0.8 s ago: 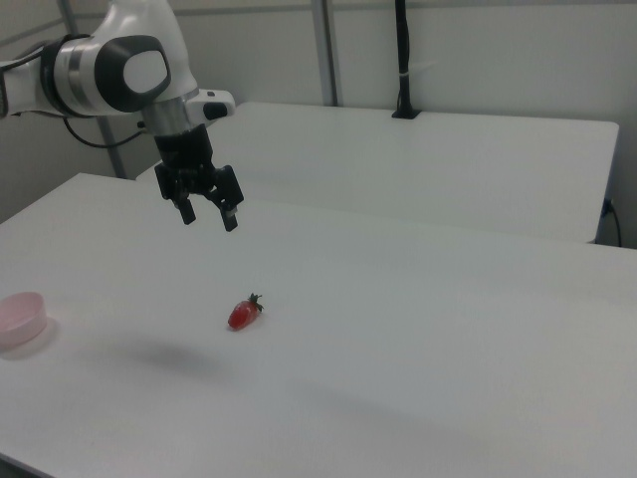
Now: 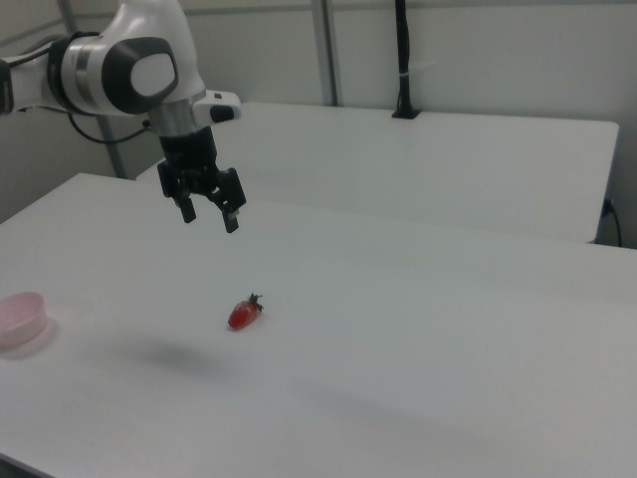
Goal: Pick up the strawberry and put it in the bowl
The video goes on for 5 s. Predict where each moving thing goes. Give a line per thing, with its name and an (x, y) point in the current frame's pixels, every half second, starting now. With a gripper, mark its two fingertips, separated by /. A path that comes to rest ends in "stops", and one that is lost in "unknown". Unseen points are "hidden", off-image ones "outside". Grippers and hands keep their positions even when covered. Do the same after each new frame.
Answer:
red strawberry: (245, 313) (245, 313) (245, 313) (244, 299) (244, 285) (203, 277) (123, 273) (44, 269) (4, 289) (0, 324) (1, 324)
black robot gripper: (190, 220)/(232, 231) (205, 257)/(244, 267) (219, 293)/(256, 302) (226, 289)/(256, 297) (233, 284)/(256, 289) (195, 278)/(215, 283) (116, 274)/(136, 279) (37, 269)/(57, 274) (0, 278)/(24, 284) (13, 288)/(43, 296) (84, 249)/(122, 255)

